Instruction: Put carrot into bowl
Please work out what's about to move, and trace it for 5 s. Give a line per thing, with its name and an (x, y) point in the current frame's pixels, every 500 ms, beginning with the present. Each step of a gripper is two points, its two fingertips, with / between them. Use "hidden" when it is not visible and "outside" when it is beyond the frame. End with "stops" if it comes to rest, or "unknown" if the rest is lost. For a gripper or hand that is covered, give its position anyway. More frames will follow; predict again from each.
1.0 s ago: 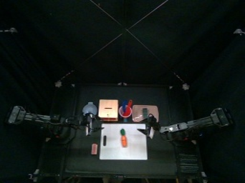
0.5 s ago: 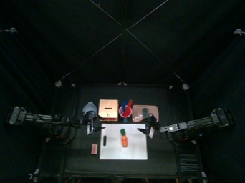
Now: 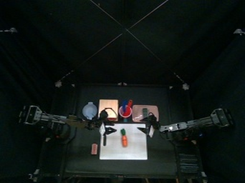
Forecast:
orange toy carrot: (124, 138) (124, 138) (124, 138) (123, 138) (122, 136) (112, 128) (97, 115) (89, 108) (88, 108) (90, 109) (90, 109)
robot's left gripper: (112, 123)/(113, 131) (113, 124)/(119, 129) (118, 135)/(126, 138) (120, 137)/(127, 140) (120, 138)/(127, 141) (114, 126)/(119, 130) (96, 113)/(100, 119) (89, 105)/(94, 110) (88, 106)/(93, 109) (88, 105)/(94, 110) (98, 111)/(100, 119)
robot's right gripper: (138, 129)/(140, 121) (139, 129)/(141, 122) (140, 129)/(143, 122) stops

